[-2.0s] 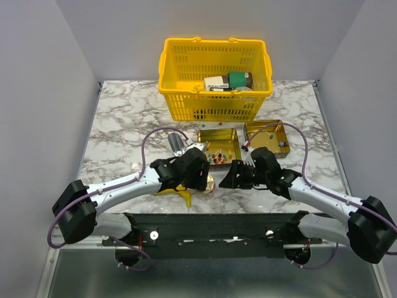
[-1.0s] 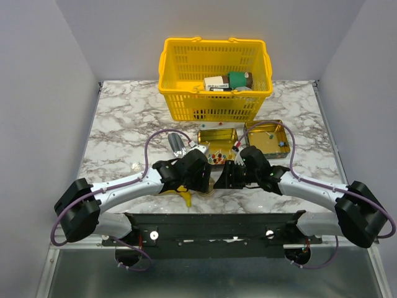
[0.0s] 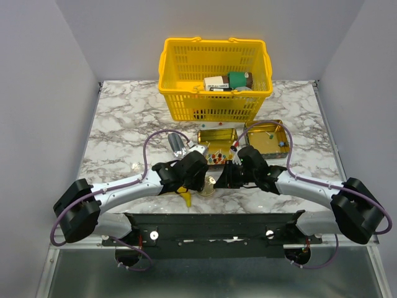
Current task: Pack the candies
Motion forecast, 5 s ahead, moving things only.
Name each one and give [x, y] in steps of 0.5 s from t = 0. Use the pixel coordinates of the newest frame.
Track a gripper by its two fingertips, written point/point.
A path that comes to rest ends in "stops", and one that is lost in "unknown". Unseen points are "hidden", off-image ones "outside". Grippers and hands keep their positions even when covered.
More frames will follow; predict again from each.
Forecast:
jar with gold lid: [207, 186] [213, 184] [217, 183] [219, 183] [220, 183] [222, 182] [225, 182] stops
robot's left gripper: [196, 183]/[204, 185] [206, 177]/[213, 179] [216, 172]/[222, 174] [208, 179]/[223, 185] [205, 187]/[217, 192] [212, 187]/[222, 191] [209, 192]/[224, 202] [216, 185]/[231, 196] stops
robot's right gripper: [215, 185]/[217, 185] [220, 186]/[222, 186] [225, 186]/[227, 187] [227, 184]/[235, 185] [228, 183]/[234, 183] [229, 182]/[232, 182] [232, 183]/[236, 183] [233, 185]/[237, 185] [232, 186]/[236, 186] [229, 175]/[236, 176] [231, 177]/[233, 177]

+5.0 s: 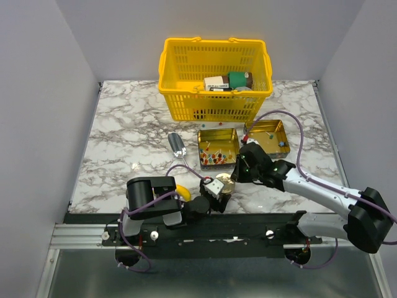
robot's right gripper: [231, 177]/[233, 177] [235, 183]/[235, 183] [236, 188]/[241, 189] [232, 177]/[237, 177] [233, 176]/[233, 176] [236, 192]/[236, 192] [235, 179]/[243, 180] [233, 175]/[235, 175] [235, 177]/[235, 177] [241, 198]/[241, 198] [235, 177]/[243, 178]

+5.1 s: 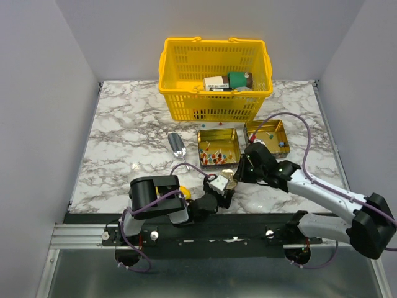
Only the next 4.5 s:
robot's left gripper: [219, 183]/[233, 191] [219, 182]/[233, 190] [219, 182]/[233, 190] [220, 181]/[234, 189] [219, 181]/[233, 190] [219, 181]/[234, 188] [218, 181]/[235, 191] [211, 182]/[228, 194] [186, 167]/[208, 173] [161, 166]/[183, 170]
robot's right gripper: [235, 176]/[240, 176] [236, 174]/[236, 174] [237, 181]/[237, 181] [239, 179]/[246, 180] [237, 175]/[239, 175] [238, 177]/[238, 177] [237, 183]/[243, 185] [239, 180]/[252, 184] [254, 174]/[273, 180] [256, 174]/[275, 180]

